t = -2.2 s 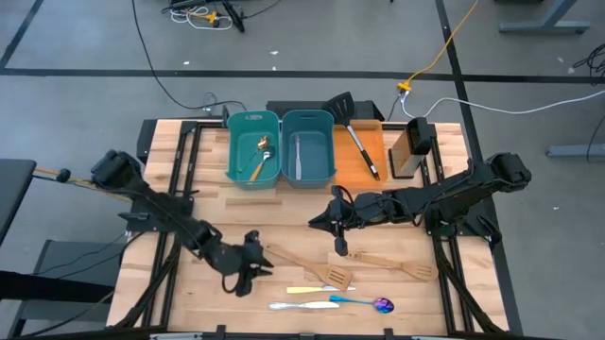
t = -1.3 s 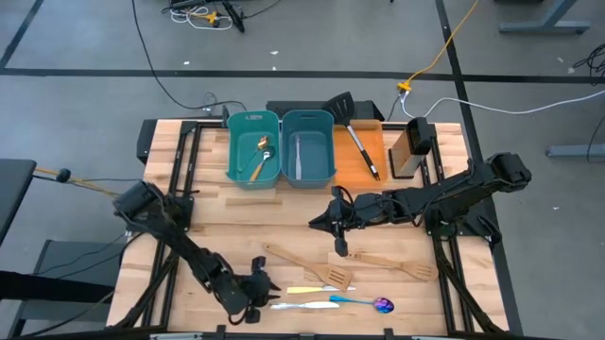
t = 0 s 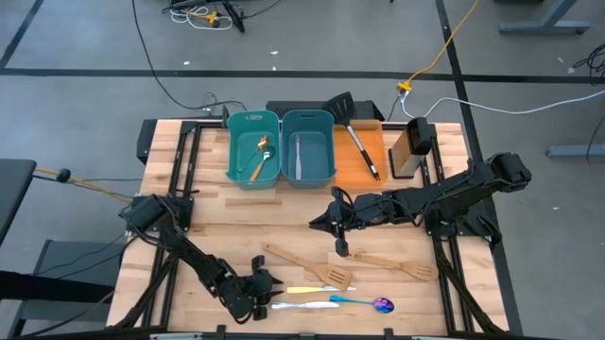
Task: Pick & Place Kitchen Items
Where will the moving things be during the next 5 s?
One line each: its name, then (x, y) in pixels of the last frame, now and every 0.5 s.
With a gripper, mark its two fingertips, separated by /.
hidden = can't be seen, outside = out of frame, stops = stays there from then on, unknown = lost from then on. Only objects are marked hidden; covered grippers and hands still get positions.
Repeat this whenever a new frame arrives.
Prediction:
robot's left gripper: (283, 283)/(283, 292) (287, 285)/(287, 294) (289, 284)/(290, 294) (292, 280)/(293, 290) (296, 280)/(296, 291) (301, 280)/(302, 290) (304, 276)/(305, 285) (303, 275)/(305, 285) (304, 281)/(304, 286) stops

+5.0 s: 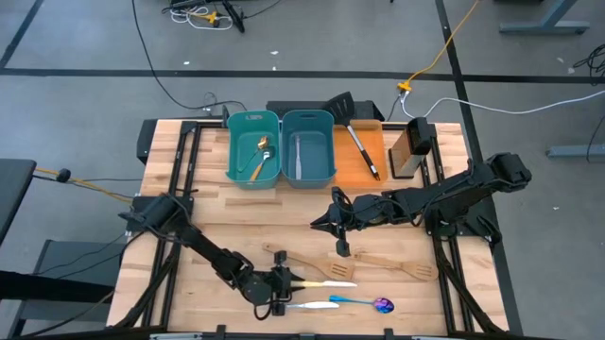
yellow-handled knife: (321, 284) (318, 258) (315, 231) (313, 197) (310, 159) (303, 135) (299, 129) (303, 134) (305, 137) (304, 149) (304, 161)
robot's left gripper: (305, 282)/(304, 287) (303, 266)/(303, 272) (299, 235)/(300, 241) (297, 202)/(299, 207) (292, 168)/(295, 172) (287, 146)/(291, 149) (286, 139)/(290, 141) (289, 142)/(293, 143) (291, 148)/(295, 150) (295, 148)/(300, 150) (300, 152)/(302, 154)
robot's right gripper: (311, 228)/(311, 225) (310, 227)/(310, 225) (307, 225)/(307, 222) (309, 220)/(308, 217) (309, 215)/(309, 213) stops

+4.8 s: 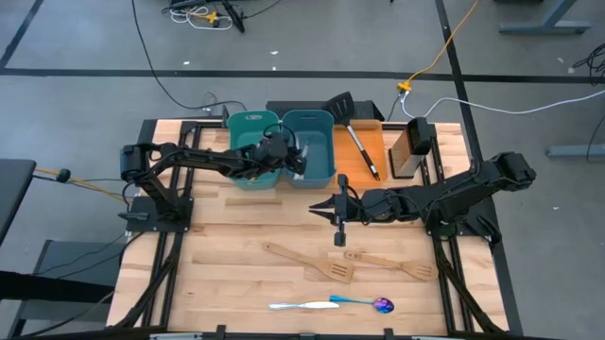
robot's left gripper: (297, 149)/(301, 151) (307, 163)/(309, 165) (312, 192)/(312, 195) (304, 219)/(304, 223) (281, 249)/(280, 252) stops
robot's right gripper: (309, 211)/(309, 208) (310, 211)/(310, 208) (312, 213)/(312, 210) (316, 222)/(316, 219) stops

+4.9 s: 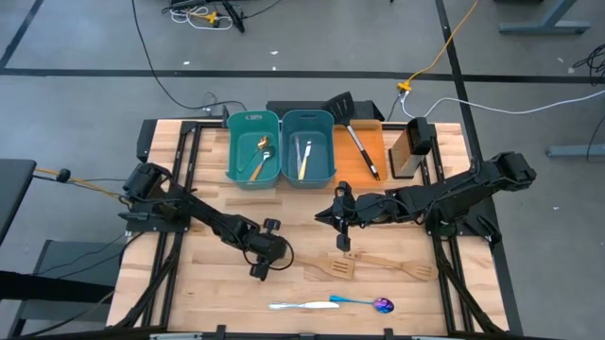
wooden slotted spatula: (315, 261) (313, 256) (314, 256) (312, 254) (309, 245) (304, 230) (302, 213) (301, 199) (302, 180) (312, 180) (321, 180)
robot's left gripper: (278, 248)/(276, 254) (278, 246)/(277, 252) (279, 246)/(278, 252) (275, 240)/(274, 246) (267, 243)/(266, 250) (266, 222)/(266, 229) (267, 211)/(268, 218) (267, 200)/(268, 207) (269, 186)/(272, 194) (279, 181)/(282, 188) (282, 183)/(285, 190)
robot's right gripper: (315, 219)/(315, 217) (315, 219)/(315, 216) (315, 210)/(316, 208) (315, 201)/(316, 198) (315, 193)/(316, 191) (309, 202)/(309, 199) (304, 206)/(304, 203) (304, 209)/(303, 198) (308, 205)/(308, 184) (308, 196)/(310, 174) (310, 191)/(312, 169)

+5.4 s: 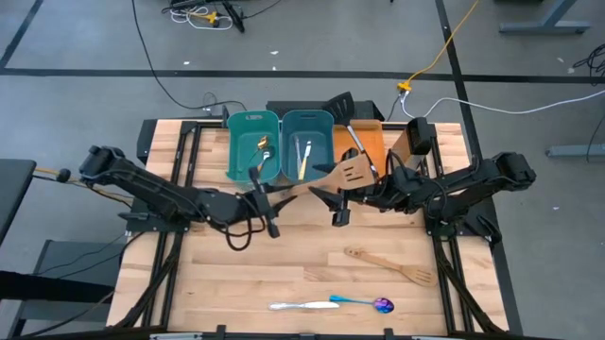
wooden slotted spatula: (329, 180) (330, 181) (330, 179) (330, 178) (337, 169) (349, 148) (354, 129) (364, 122) (369, 128) (370, 138) (375, 141)
robot's left gripper: (294, 187)/(296, 194) (295, 187)/(297, 194) (294, 187)/(297, 194) (293, 184)/(297, 197) (283, 186)/(288, 197) (287, 197)/(291, 210) (289, 207)/(291, 220) stops
robot's right gripper: (309, 187)/(313, 166) (309, 181)/(312, 168) (310, 178)/(311, 173) (310, 178)/(311, 173) (317, 168)/(319, 163) (332, 146)/(334, 142) (337, 129)/(339, 126) (353, 119)/(356, 117) (361, 129)/(364, 127) (362, 139)/(365, 137) (368, 142)/(370, 140)

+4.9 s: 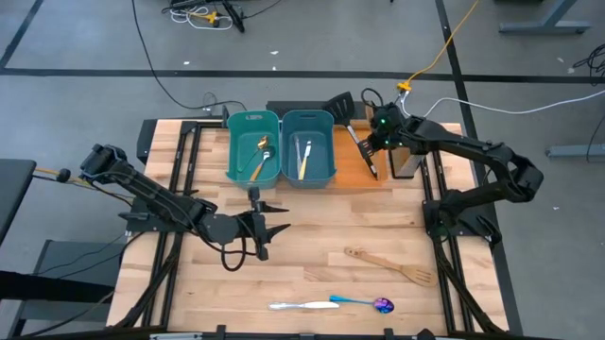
wooden slotted spatula: (375, 141) (372, 144) (365, 148) stops
robot's right gripper: (367, 141)/(370, 140) (365, 146)/(368, 145) (362, 145)/(365, 143) (353, 142)/(357, 140) (329, 169)/(330, 168) (326, 196)/(326, 194) (336, 220)/(336, 219) (354, 244)/(354, 242) (375, 263)/(376, 262) (391, 269)/(392, 268) (395, 273)/(396, 271)

